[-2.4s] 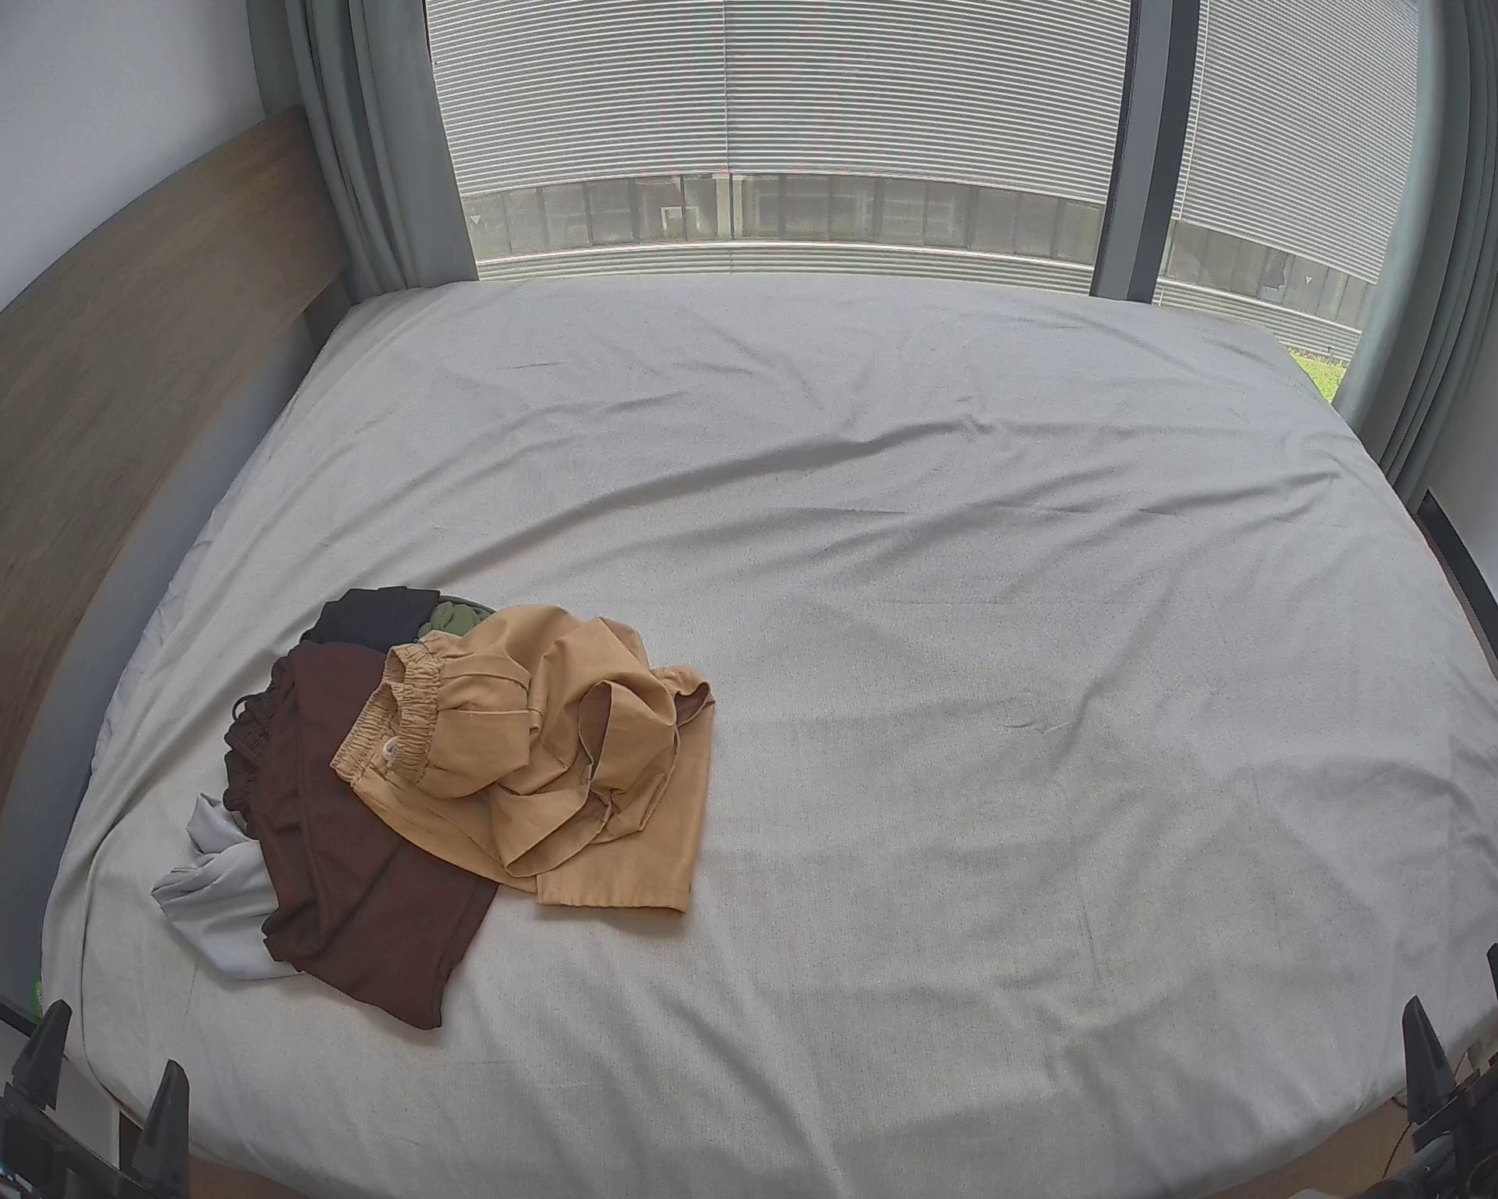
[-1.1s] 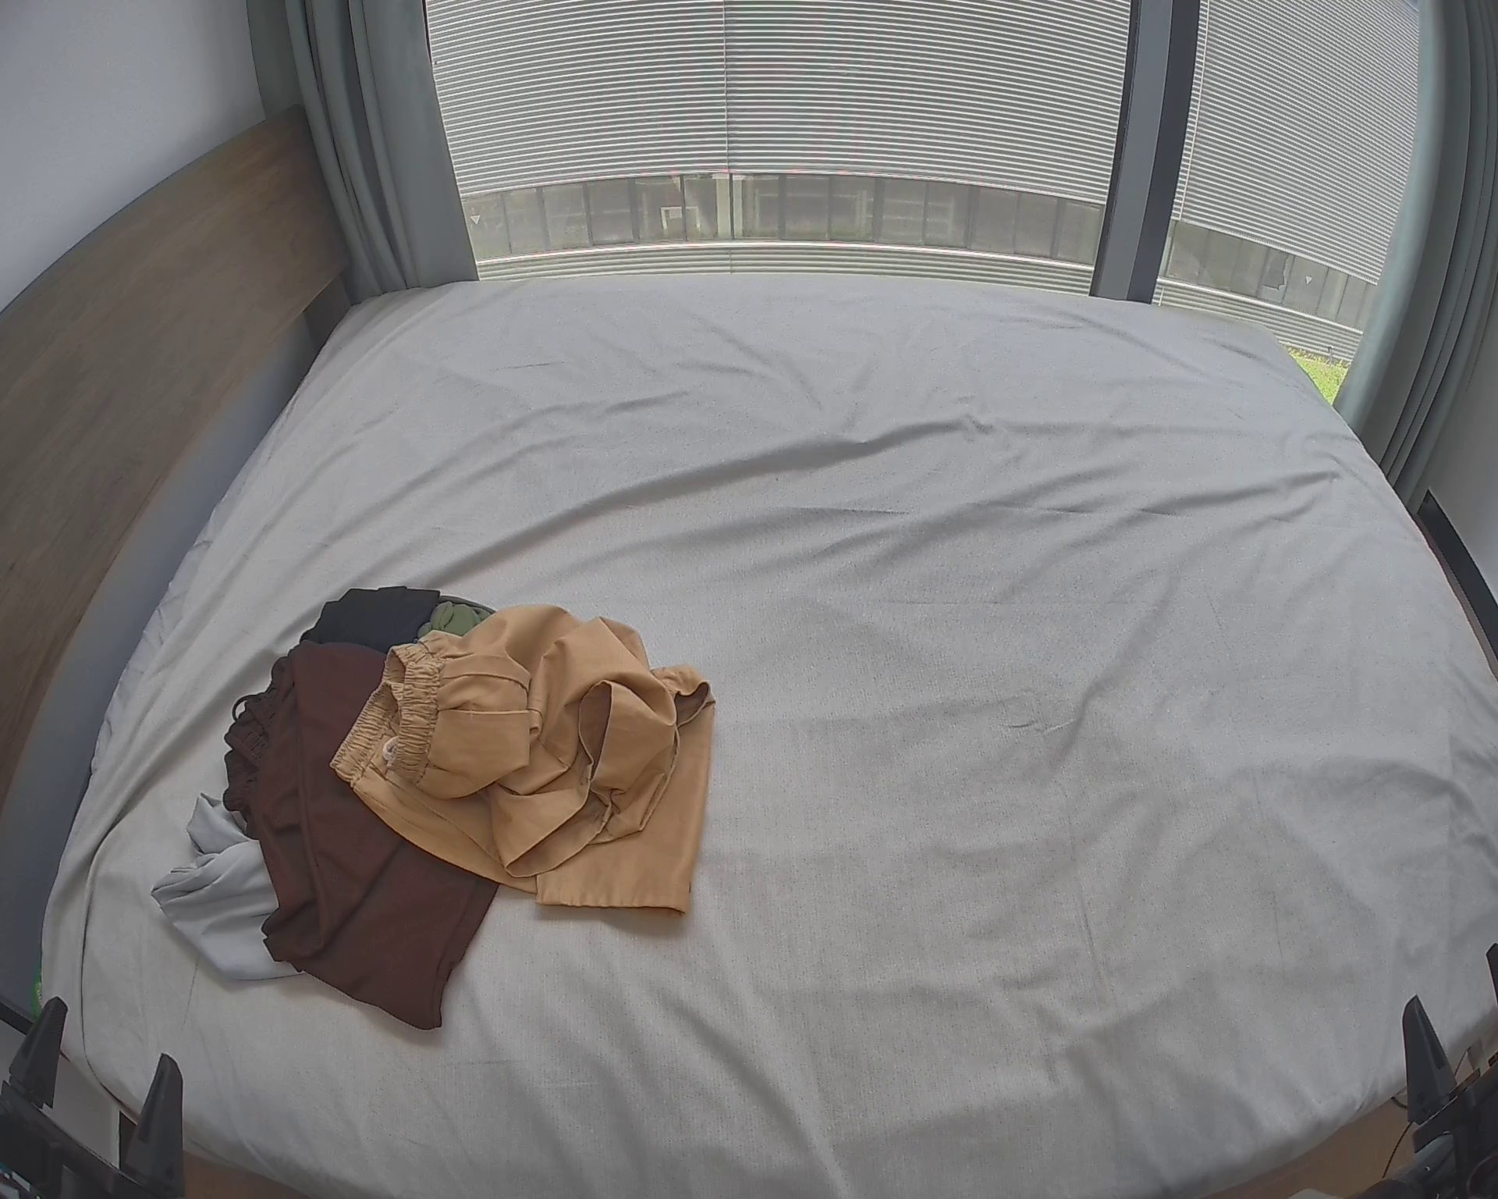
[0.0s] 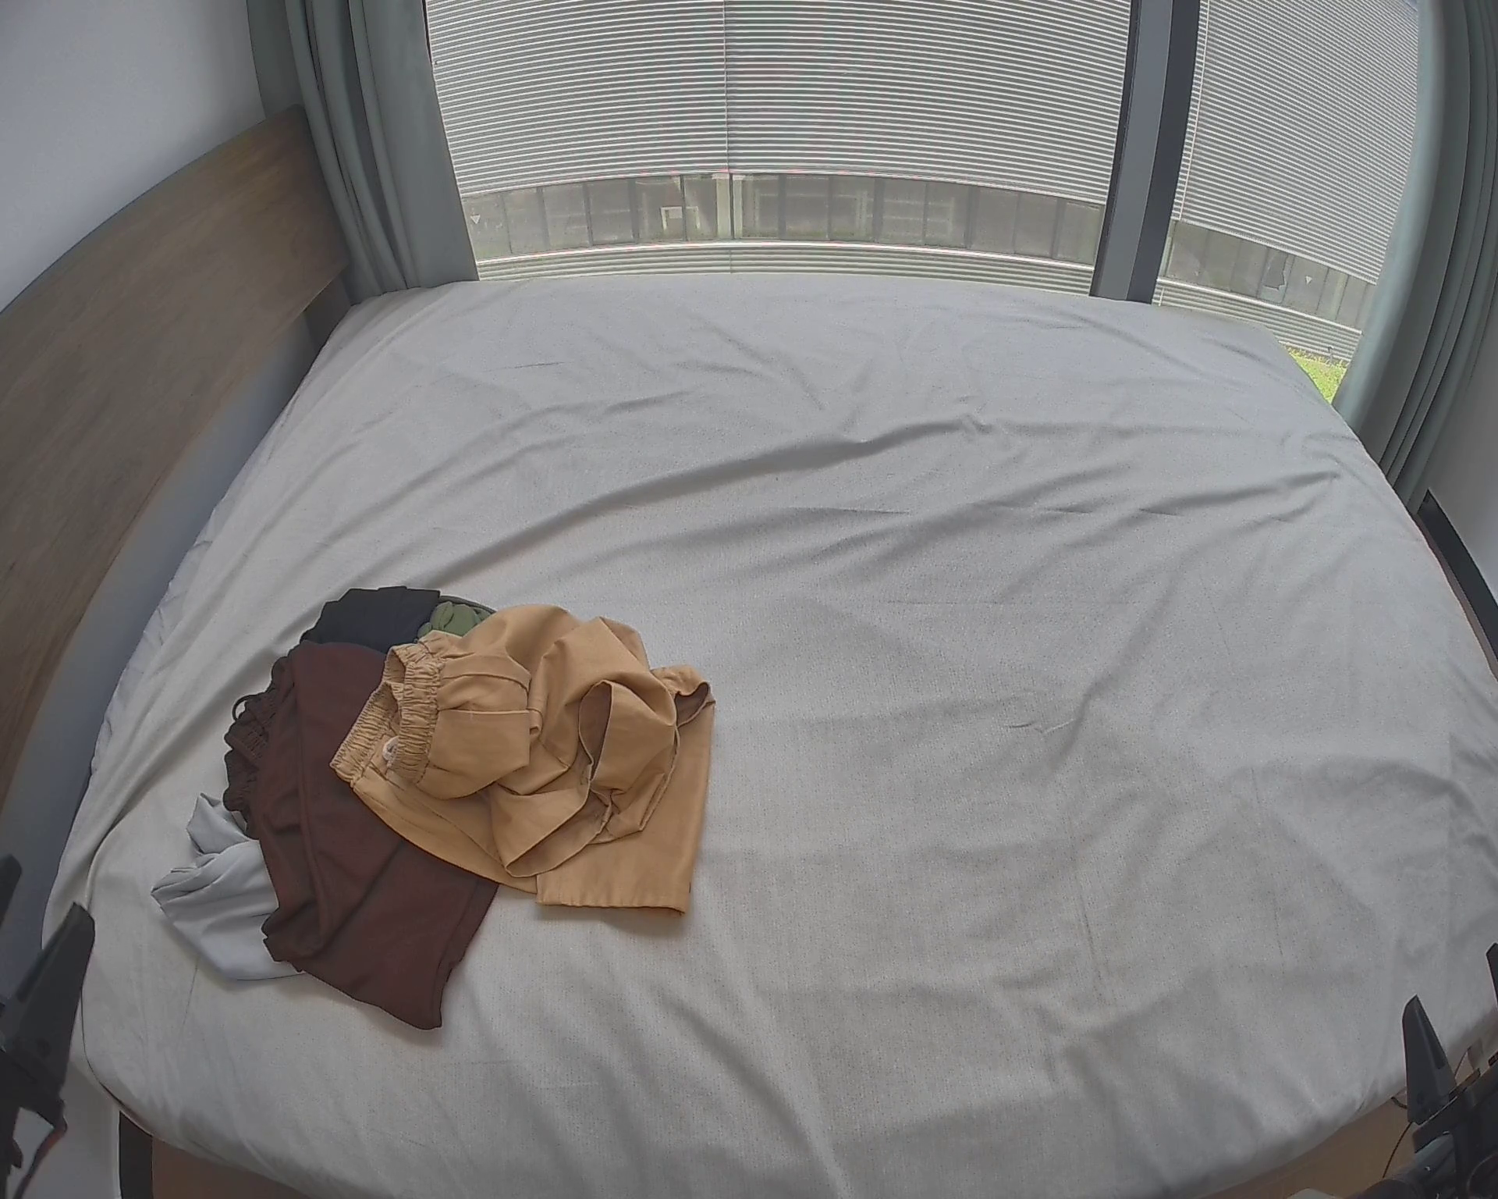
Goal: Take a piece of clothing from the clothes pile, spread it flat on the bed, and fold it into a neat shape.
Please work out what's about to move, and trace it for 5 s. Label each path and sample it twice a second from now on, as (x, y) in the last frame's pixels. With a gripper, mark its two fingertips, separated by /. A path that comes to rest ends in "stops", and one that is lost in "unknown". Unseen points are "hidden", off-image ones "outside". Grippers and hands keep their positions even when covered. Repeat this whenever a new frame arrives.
robot's left gripper: (14, 863)/(81, 916) (98, 723)/(176, 729) (224, 656)/(317, 647) (296, 695)/(384, 682) (323, 686)/(406, 670) (350, 690)/(423, 668) (361, 684)/(431, 664) (392, 702)/(454, 681) (414, 698)/(469, 677) (440, 693)/(490, 671) (449, 693)/(497, 676)

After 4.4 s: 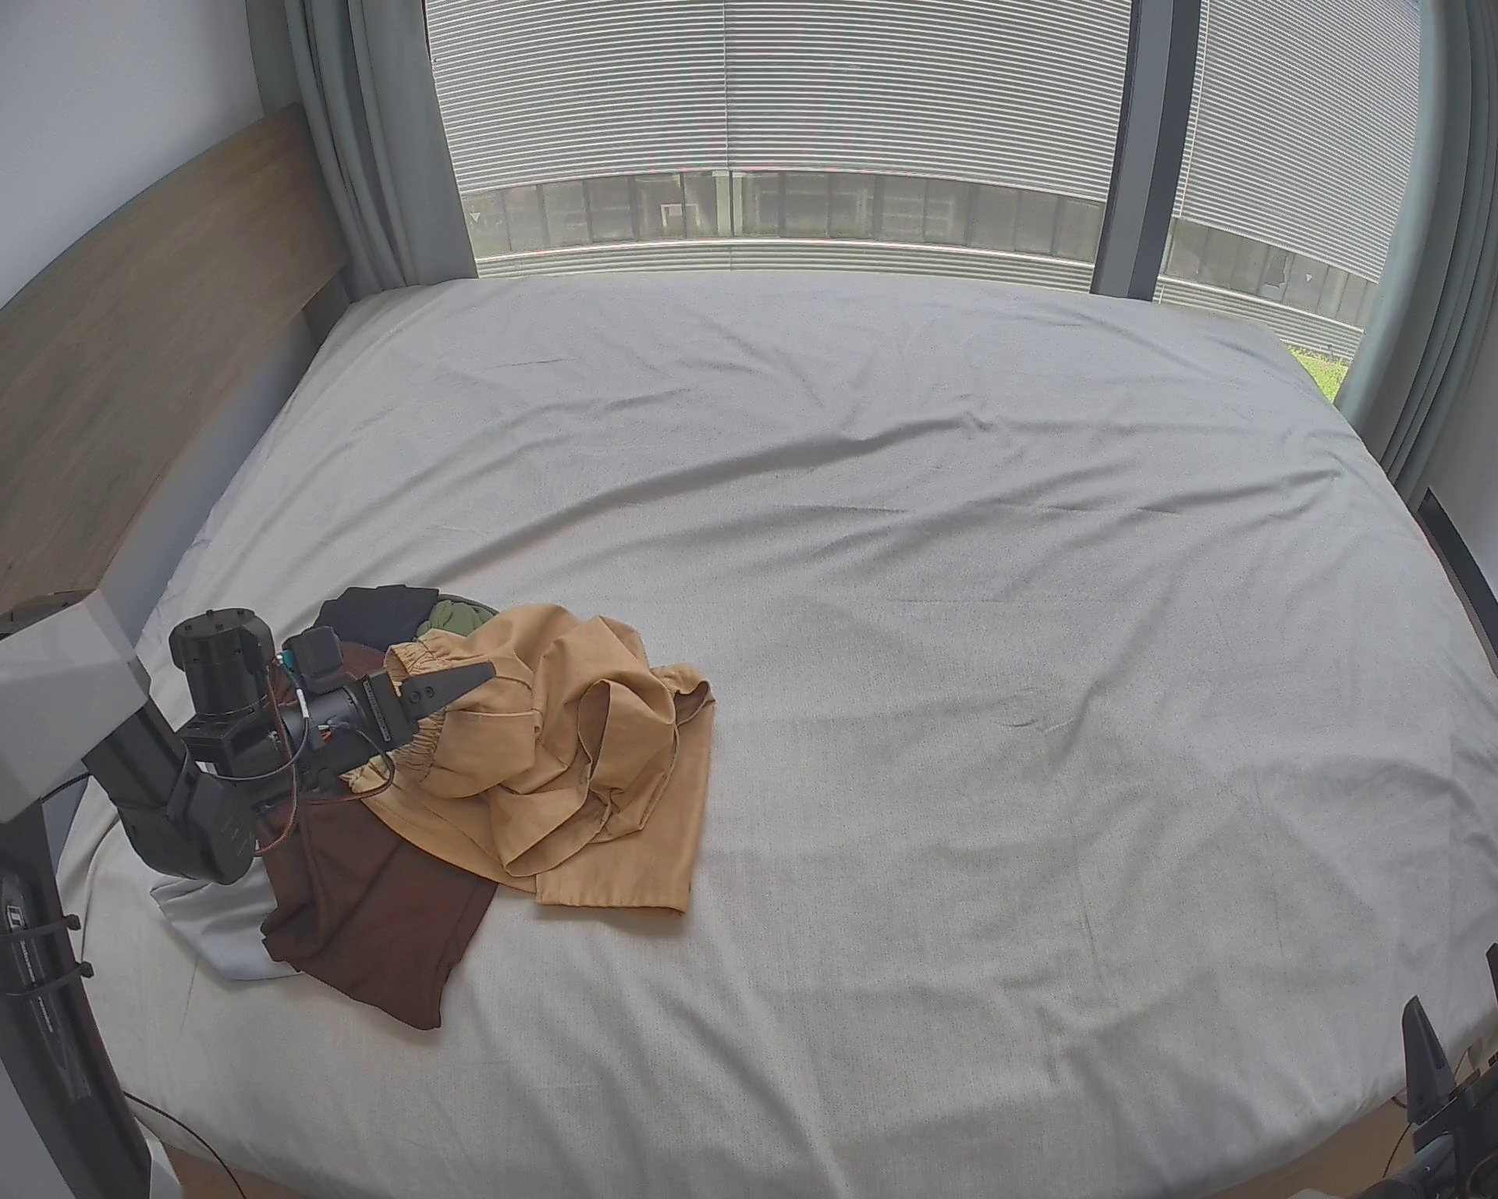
tan drawstring shorts: (543, 756) (543, 756) (543, 755) (542, 750) (543, 742) (564, 747) (589, 752) (624, 751) (672, 747) (726, 738) (843, 710)
robot's left gripper: (435, 690)/(485, 668) (450, 690)/(501, 672) (462, 687)/(466, 686) (453, 646)/(455, 643) (461, 605)/(462, 601) (547, 593)/(549, 588) (597, 571)/(599, 565) (661, 556)/(664, 549) (719, 518)/(723, 511) (808, 461)/(811, 452) (920, 369)/(923, 357)

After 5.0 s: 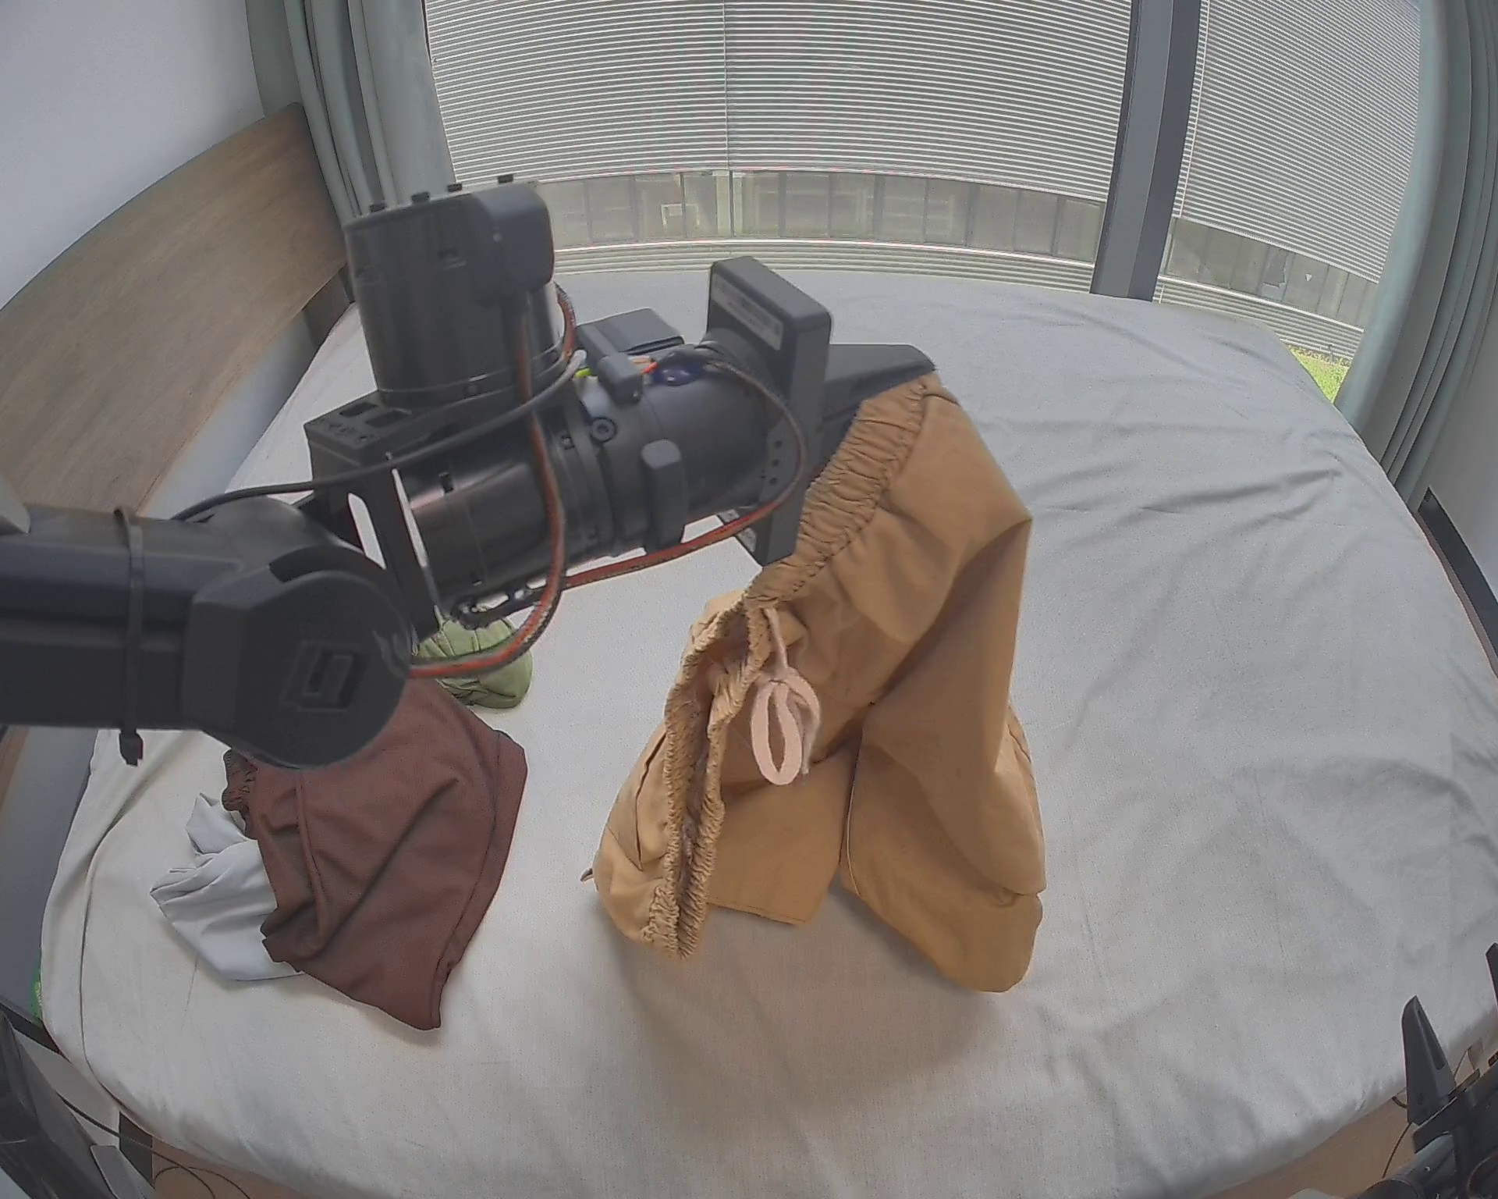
tan drawstring shorts: (843, 710) (901, 715) (960, 721) (921, 726) (848, 732) (815, 744) (810, 770) (806, 789) (799, 790) stops
robot's left gripper: (920, 369)/(923, 357) (1051, 356)/(1054, 344) (1112, 324)/(1114, 310) (948, 420)/(951, 410) (739, 464)/(742, 457) (621, 496)/(623, 489) (586, 584)/(590, 580) (561, 648)/(565, 645) (547, 655)/(550, 652) (542, 642)/(545, 639) (540, 637)/(544, 634)
robot's right gripper: (1418, 993)/(1494, 944) (1418, 994)/(1494, 944) (1418, 994)/(1494, 944) (1418, 994)/(1494, 944) (1418, 993)/(1494, 944) (1418, 993)/(1494, 944) (1418, 993)/(1494, 944) (1419, 993)/(1495, 944) (1420, 992)/(1495, 944) (1496, 907)/outside (1459, 671)/(1488, 661)

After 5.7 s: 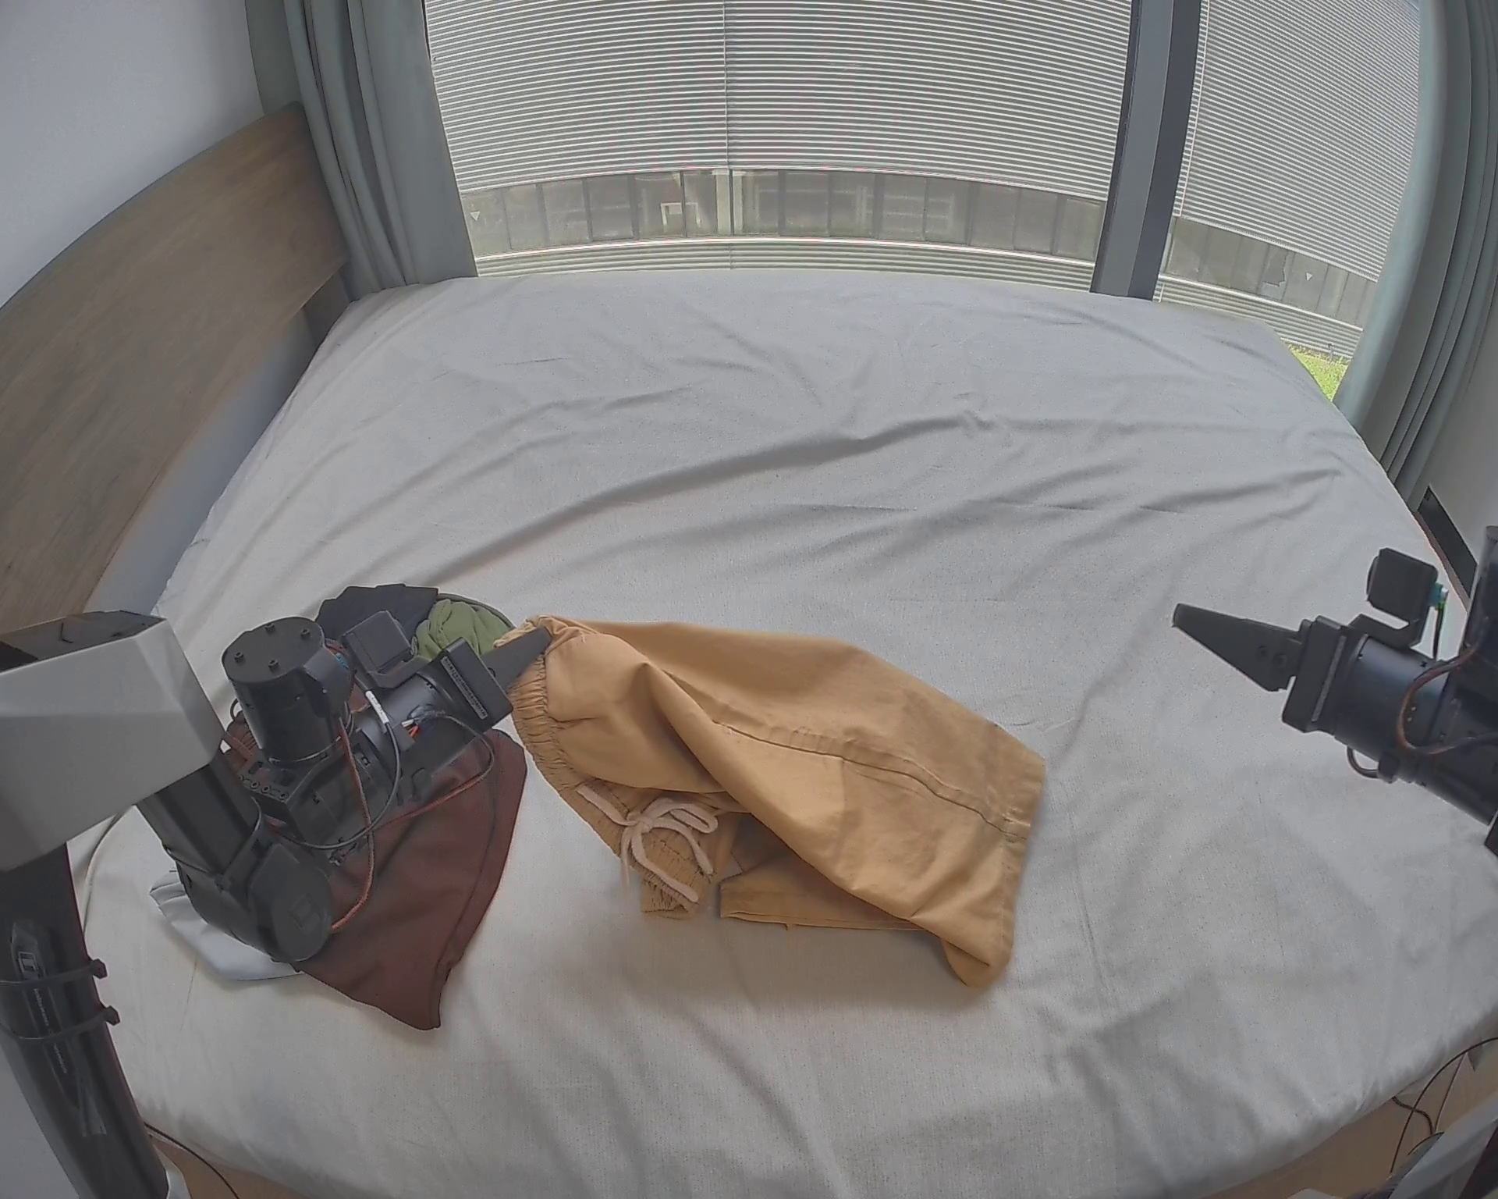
robot's right gripper: (1186, 603)/(1251, 616) (1092, 697)/(1153, 725) (1046, 738)/(1102, 768) (1014, 800)/(1070, 833) (986, 804)/(1036, 844) (961, 788)/(1004, 831) (961, 790)/(1002, 832) (980, 814)/(985, 819) (998, 817)/(999, 819) (977, 804)/(996, 823) (945, 783)/(981, 814)

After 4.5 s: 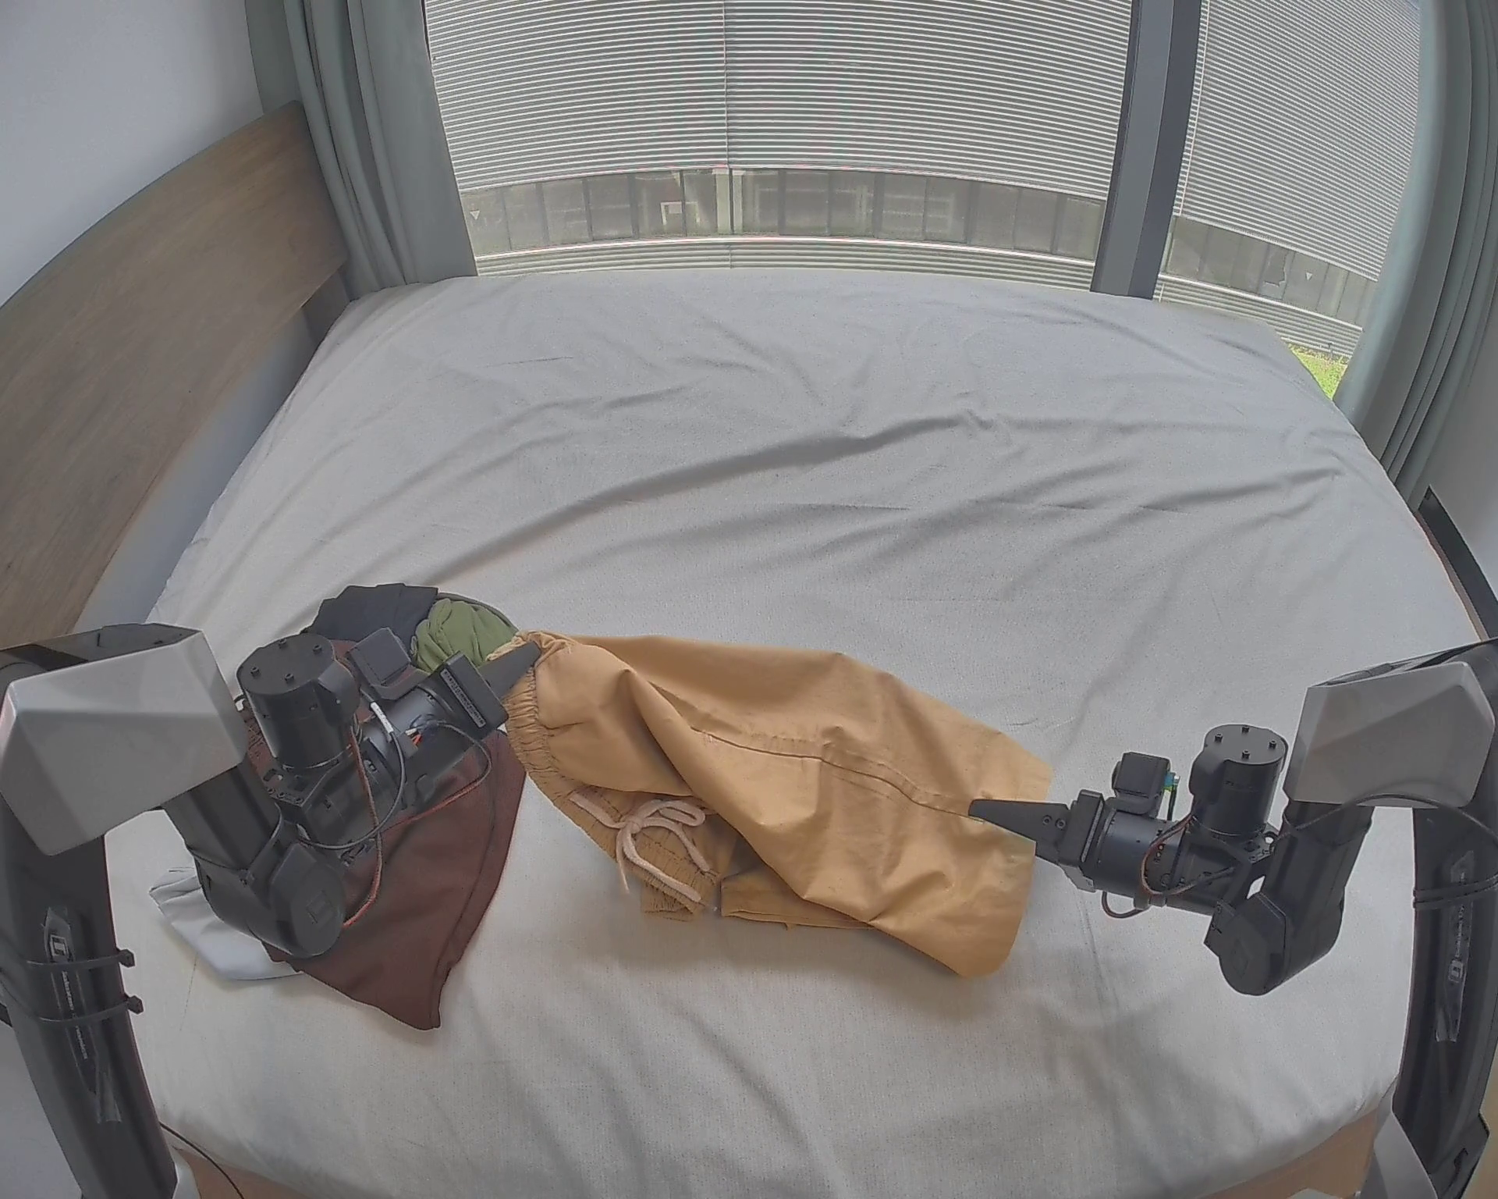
tan drawstring shorts: (789, 782) (788, 782) (786, 782) (786, 782) (783, 769) (780, 747) (782, 727) (785, 713) (789, 704) (794, 698) (792, 681)
robot's left gripper: (530, 650)/(533, 647) (530, 649)/(533, 646) (531, 647)/(534, 645) (531, 646)/(535, 644) (529, 637)/(532, 635) (505, 591)/(508, 588) (485, 568)/(488, 565) (469, 562)/(472, 560) (454, 558)/(457, 555) (455, 568)/(459, 566) (439, 540)/(443, 538)
robot's right gripper: (977, 804)/(996, 823) (945, 783)/(981, 814) (943, 780)/(985, 812) (927, 787)/(970, 817) (958, 787)/(960, 789) (996, 730)/(998, 732) (1035, 666)/(1037, 668) (1080, 615)/(1082, 618) (1110, 586)/(1111, 588) (1129, 574)/(1130, 576) (1131, 562)/(1132, 564)

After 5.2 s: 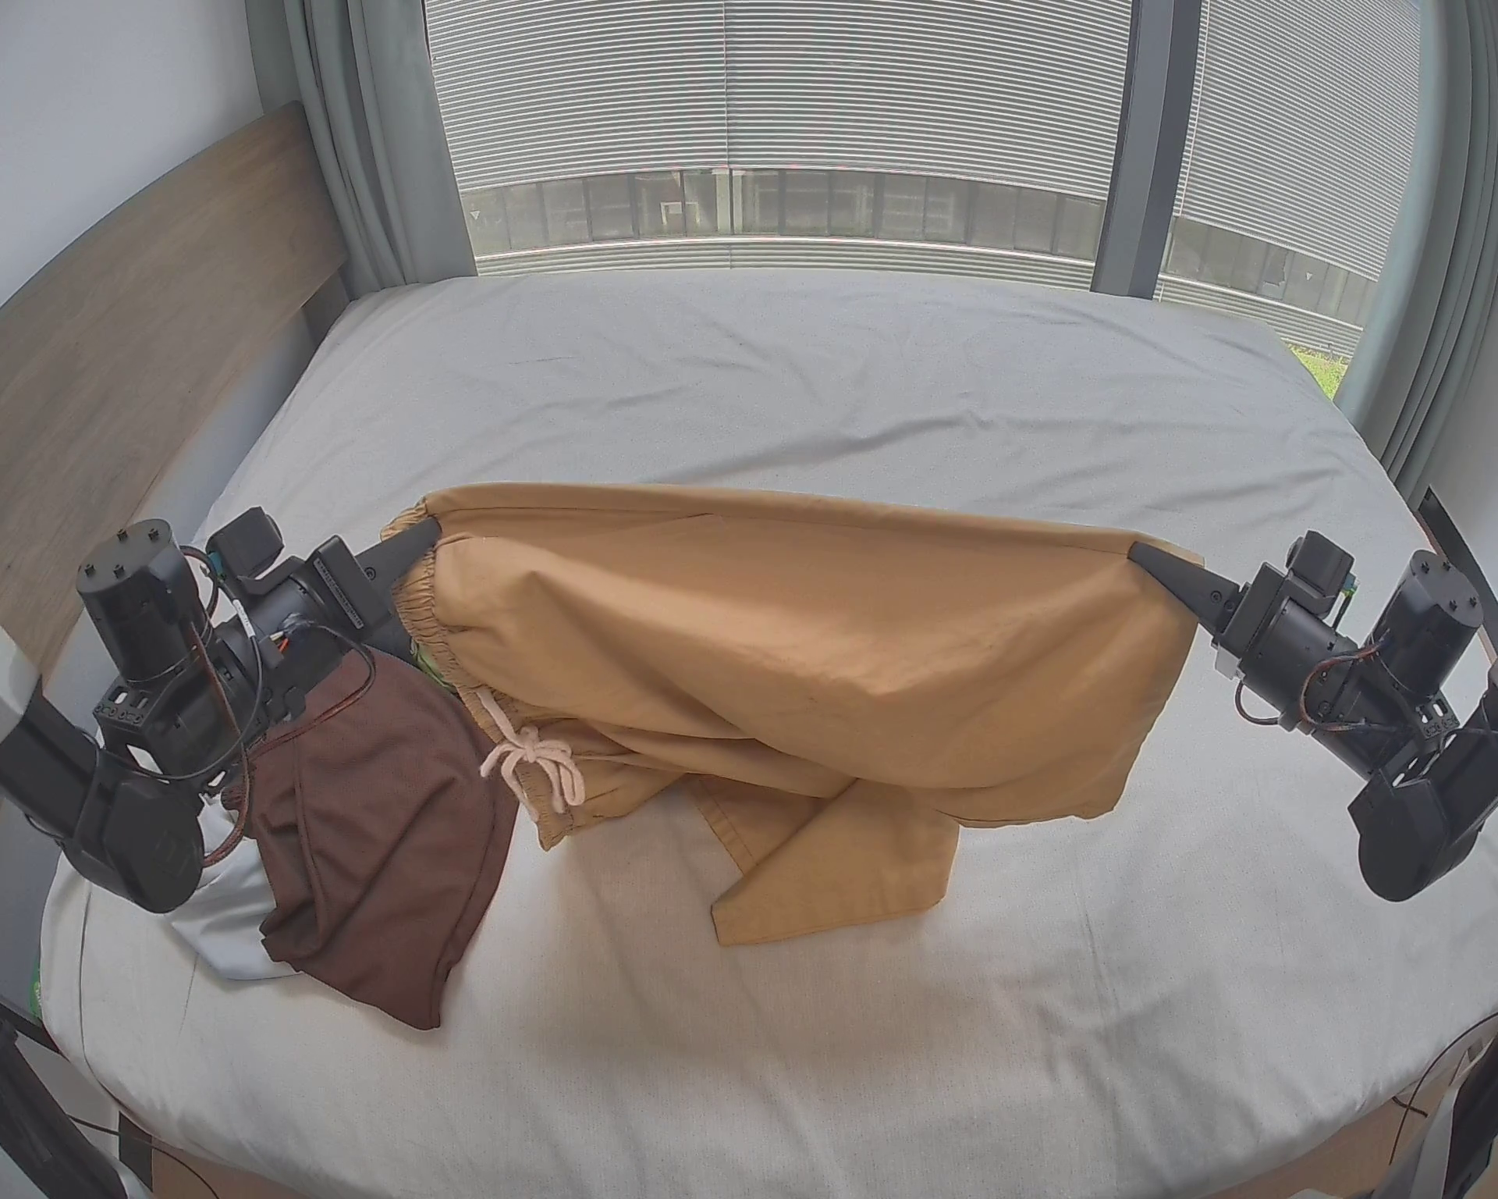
tan drawstring shorts: (789, 672) (777, 679) (779, 677) (782, 674) (795, 674) (801, 682) (805, 684) (804, 683) (798, 683) (795, 702) (792, 721)
robot's left gripper: (424, 527)/(428, 524) (404, 537)/(408, 533) (417, 518)/(421, 515) (430, 517)/(433, 513) (471, 511)/(474, 508) (499, 517)/(503, 514) (515, 513)/(519, 510) (527, 520)/(531, 516) (508, 527)/(548, 485) (498, 543)/(553, 481) (471, 665)/(539, 622)
robot's right gripper: (1139, 545)/(1140, 546) (1133, 552)/(1134, 554) (1135, 541)/(1135, 542) (1106, 523)/(1107, 525) (1092, 515)/(1092, 516) (1084, 524)/(1085, 526) (1072, 530)/(1073, 532) (1064, 527)/(1065, 528) (1051, 509)/(1072, 530) (1043, 577)/(1077, 606) (998, 689)/(1037, 711)

